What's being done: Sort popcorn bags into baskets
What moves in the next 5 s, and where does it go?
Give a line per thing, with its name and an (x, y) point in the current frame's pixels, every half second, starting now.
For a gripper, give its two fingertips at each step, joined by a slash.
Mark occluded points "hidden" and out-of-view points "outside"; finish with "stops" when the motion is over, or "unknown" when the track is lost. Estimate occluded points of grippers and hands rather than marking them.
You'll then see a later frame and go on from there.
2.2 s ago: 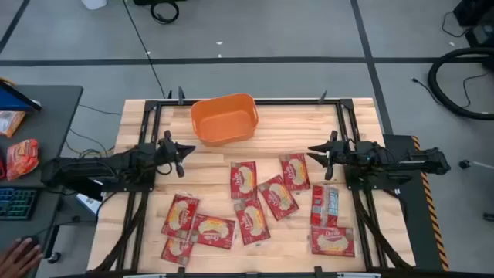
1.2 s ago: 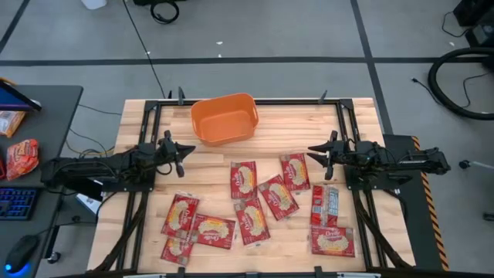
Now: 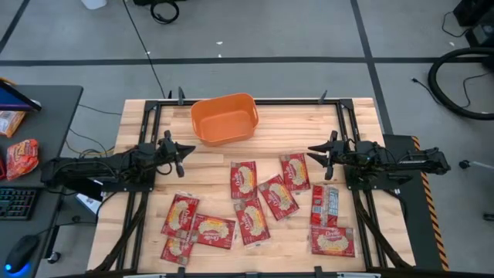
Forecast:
robot's left gripper: (196, 147)/(196, 148) (196, 147)/(196, 148) (194, 140)/(195, 141) (158, 118)/(158, 119) (168, 115)/(167, 115) (185, 115)/(185, 115) (199, 122)/(200, 123) (205, 127)/(206, 129) (206, 133)/(207, 135) stops
robot's right gripper: (307, 153)/(308, 148) (307, 151)/(308, 146) (333, 115)/(336, 111) (334, 114)/(333, 111) (314, 125)/(313, 124) (298, 132)/(298, 130) (291, 145)/(293, 141) (304, 158)/(310, 154) (298, 168)/(304, 165) (300, 166)/(302, 165) (297, 158)/(297, 158)

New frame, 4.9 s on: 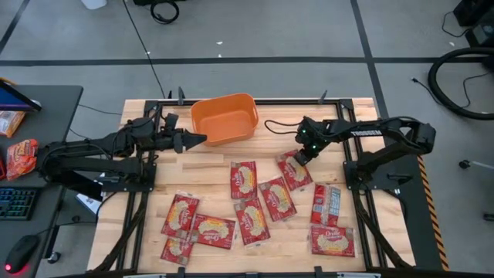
orange plastic basket: (225, 119) (225, 119) (225, 119) (228, 120) (232, 121) stops
red popcorn bag: (294, 170) (283, 156) (259, 137) (249, 132) (245, 130) (241, 127) stops
robot's left gripper: (207, 137)/(208, 138) (206, 130)/(207, 131) (204, 125)/(205, 126) (196, 123)/(198, 125) (193, 129)/(196, 132) (194, 131)/(196, 134) (195, 129)/(198, 132) (209, 132)/(212, 136) (224, 140)/(227, 144) (233, 167)/(236, 172) (234, 183)/(237, 188)
robot's right gripper: (298, 161)/(299, 161) (290, 148)/(290, 148) (264, 130)/(264, 130) (235, 108)/(235, 108) (237, 118)/(237, 118) (232, 116)/(232, 112) (242, 120)/(243, 115) (270, 156)/(270, 150) (298, 190)/(298, 184) (292, 195)/(294, 190) (289, 193)/(293, 188)

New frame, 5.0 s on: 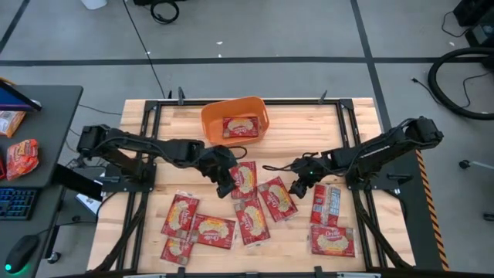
red popcorn bag: (277, 199) (277, 199) (274, 202) (273, 199) (268, 181) (248, 151) (246, 135) (242, 127) (239, 130) stops
robot's left gripper: (234, 183)/(237, 188) (233, 177)/(235, 182) (231, 183)/(233, 187) (231, 154)/(232, 158) (227, 130)/(228, 133) (219, 127)/(217, 131) (206, 123)/(203, 126) (207, 124)/(205, 128) (204, 144)/(205, 147) (214, 164)/(216, 168) (220, 176)/(223, 181)
robot's right gripper: (289, 193)/(293, 188) (284, 196)/(289, 191) (280, 200)/(283, 195) (282, 196)/(282, 196) (277, 175)/(277, 175) (254, 145)/(254, 145) (243, 118)/(243, 118) (245, 122)/(244, 120) (249, 112)/(249, 106) (257, 149)/(256, 144) (304, 186)/(303, 181)

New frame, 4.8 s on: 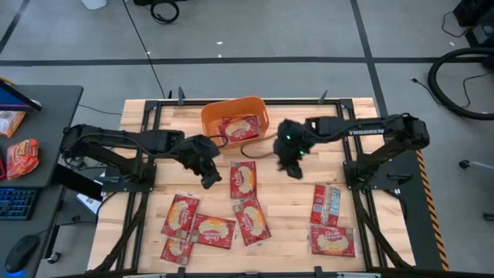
red popcorn bag with blue label: (326, 205) (326, 205) (315, 200) (291, 183) (290, 182) (286, 182) (281, 183) (276, 183) stops
robot's left gripper: (219, 175)/(222, 180) (226, 172)/(228, 176) (226, 175)/(229, 179) (227, 175)/(230, 178) (230, 174)/(233, 178) (229, 176)/(232, 180) (229, 176)/(232, 180) (229, 175)/(232, 180) (232, 171)/(235, 177) (243, 181)/(246, 187) (258, 182)/(261, 188)
robot's right gripper: (279, 173)/(278, 167) (325, 199)/(326, 193) (314, 200)/(315, 194) (289, 180)/(290, 173) (296, 182)/(300, 177) (300, 182)/(305, 178) (297, 184)/(301, 181) (291, 184)/(293, 182) (286, 184)/(288, 182) stops

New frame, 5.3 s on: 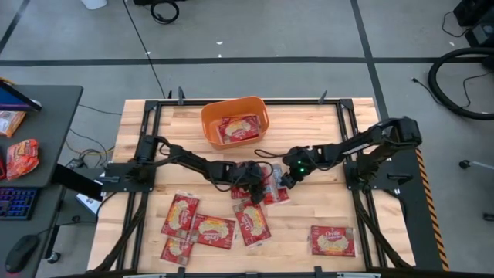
red popcorn bag with blue label: (272, 184) (272, 184) (268, 178) (265, 172) (260, 164) (250, 144) (239, 125) (231, 112) (234, 126) stops
robot's left gripper: (262, 183)/(265, 189) (261, 183)/(264, 189) (254, 182)/(256, 188) (252, 159)/(254, 164) (242, 127)/(244, 131) (227, 110)/(227, 113) (217, 110)/(215, 114) (217, 120)/(216, 123) (217, 125)/(214, 128) (215, 135)/(214, 138) (199, 159)/(202, 163)
robot's right gripper: (280, 187)/(283, 184) (279, 184)/(280, 183) (280, 185)/(280, 185) (282, 178)/(282, 178) (271, 162)/(271, 162) (251, 131)/(251, 131) (243, 103)/(243, 103) (242, 106)/(242, 105) (241, 122)/(240, 120) (242, 140)/(242, 138) (262, 167)/(262, 165)

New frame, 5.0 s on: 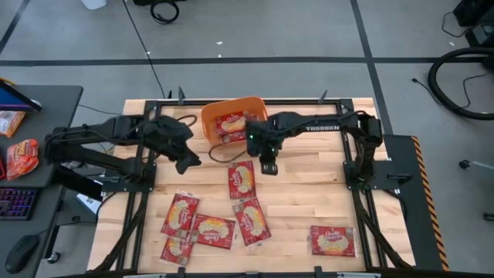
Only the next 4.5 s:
red popcorn bag: (242, 180) (242, 180) (242, 180) (242, 180) (242, 180) (242, 180) (242, 180) (248, 176) (249, 155) (242, 139)
red popcorn bag: (252, 222) (252, 222) (252, 222) (252, 222) (252, 222) (252, 222) (252, 222) (256, 228) (258, 232) (258, 232)
robot's left gripper: (199, 159)/(202, 163) (205, 159)/(209, 165) (214, 176)/(217, 183) (223, 180)/(225, 186) (229, 172)/(233, 178) (230, 178)/(234, 182) (231, 179)/(235, 183) (232, 186)/(235, 190) (221, 151)/(223, 154) (201, 121)/(204, 127)
robot's right gripper: (262, 167)/(262, 165) (273, 183)/(273, 181) (271, 187)/(271, 183) (256, 182)/(261, 176) (249, 178)/(256, 173) (252, 181)/(260, 176) (245, 185)/(249, 182) (250, 182)/(250, 182) (255, 157)/(256, 156) (241, 133)/(241, 133)

